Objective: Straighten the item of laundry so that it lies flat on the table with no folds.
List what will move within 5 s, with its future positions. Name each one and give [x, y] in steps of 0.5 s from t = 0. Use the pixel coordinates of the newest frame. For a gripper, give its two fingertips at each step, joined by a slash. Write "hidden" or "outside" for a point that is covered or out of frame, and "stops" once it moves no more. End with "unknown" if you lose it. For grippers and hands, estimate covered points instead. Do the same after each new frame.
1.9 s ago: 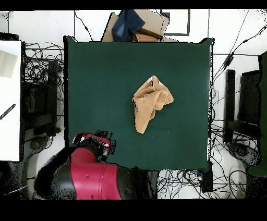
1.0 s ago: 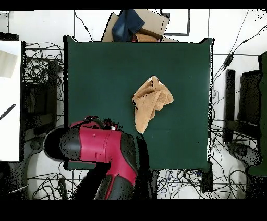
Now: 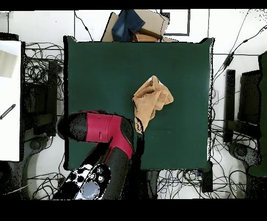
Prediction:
gripper: [118, 118]/[118, 118] [121, 117]/[121, 117] [120, 114]/[120, 114] [121, 114]/[121, 114] [125, 113]/[125, 113] [125, 110]/[125, 110] [132, 104]/[132, 104] [147, 104]/[147, 104] [148, 101]/[148, 101] [145, 100]/[145, 100] [145, 100]/[145, 100]

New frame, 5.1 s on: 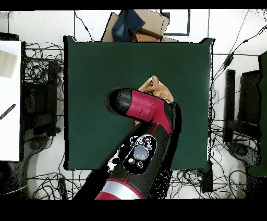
gripper: [145, 100]/[145, 100] [145, 100]/[145, 100] [142, 99]/[148, 102] [141, 98]/[149, 103] [143, 96]/[150, 101] [147, 89]/[154, 94] [148, 88]/[155, 93] [154, 92]/[161, 97] [159, 90]/[165, 95] [156, 90]/[162, 95] [154, 92]/[160, 97]

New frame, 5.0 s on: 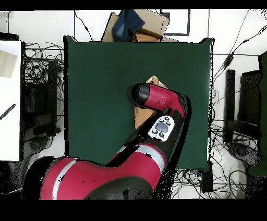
gripper: [155, 94]/[161, 98] [155, 94]/[162, 98] [155, 93]/[162, 98] [155, 92]/[162, 96] [155, 89]/[162, 94] [155, 87]/[162, 91] [157, 87]/[163, 91] [159, 88]/[165, 92] [159, 88]/[165, 93] [158, 91]/[164, 95] [158, 91]/[164, 95]

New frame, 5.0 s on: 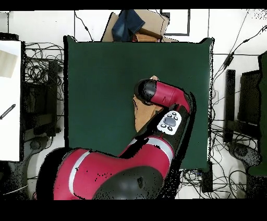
tan towel: [151, 101] [151, 101] [151, 101] [151, 101] [151, 100] [151, 100] [150, 100] [143, 99] [130, 99] [132, 94] [129, 96]
gripper: [158, 91]/[164, 96] [158, 91]/[164, 95] [158, 89]/[164, 94] [158, 88]/[164, 92] [162, 87]/[162, 87] [162, 87]/[162, 87] [157, 88]/[157, 88] [143, 98]/[143, 98] [144, 92]/[144, 92] [144, 90]/[144, 90] [142, 90]/[142, 90]

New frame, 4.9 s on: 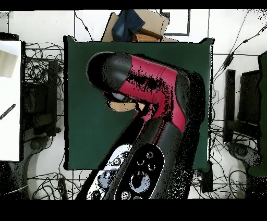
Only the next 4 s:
tan towel: [128, 96] [135, 95] [146, 95] [158, 96] [157, 96] [159, 96] [177, 98] [184, 101] [177, 102]
gripper: [142, 90]/[142, 90] [149, 91]/[149, 91] [168, 94]/[168, 94] [179, 96]/[179, 96] [177, 96]/[177, 96] [182, 95]/[182, 95] [205, 102]/[205, 102] [209, 105]/[209, 105] [197, 98]/[197, 98]

